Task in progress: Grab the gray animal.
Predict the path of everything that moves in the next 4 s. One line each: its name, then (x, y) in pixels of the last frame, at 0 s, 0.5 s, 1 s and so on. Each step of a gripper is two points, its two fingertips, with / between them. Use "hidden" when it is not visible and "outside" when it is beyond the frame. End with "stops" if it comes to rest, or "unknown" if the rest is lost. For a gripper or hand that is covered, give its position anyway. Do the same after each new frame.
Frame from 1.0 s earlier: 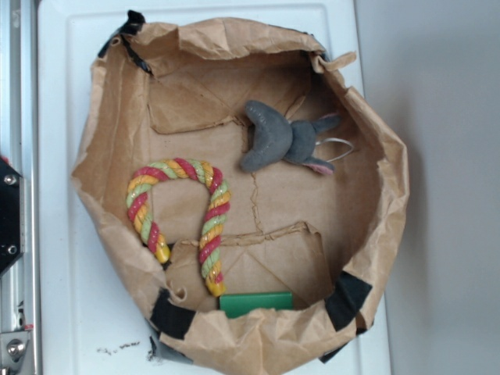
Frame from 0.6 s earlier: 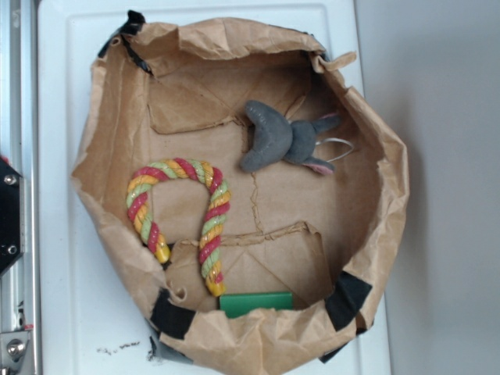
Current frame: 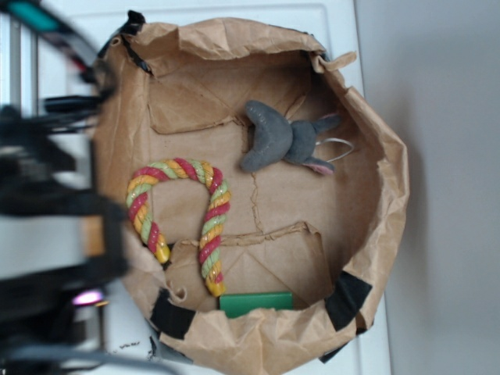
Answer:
black robot gripper: (91, 129)/(91, 295) (215, 94)/(214, 255) (246, 93)/(245, 249) (289, 99)/(289, 241) (298, 94)/(301, 222) (295, 90)/(296, 197) (298, 95)/(302, 192) (296, 114)/(300, 181) (289, 127)/(289, 162)

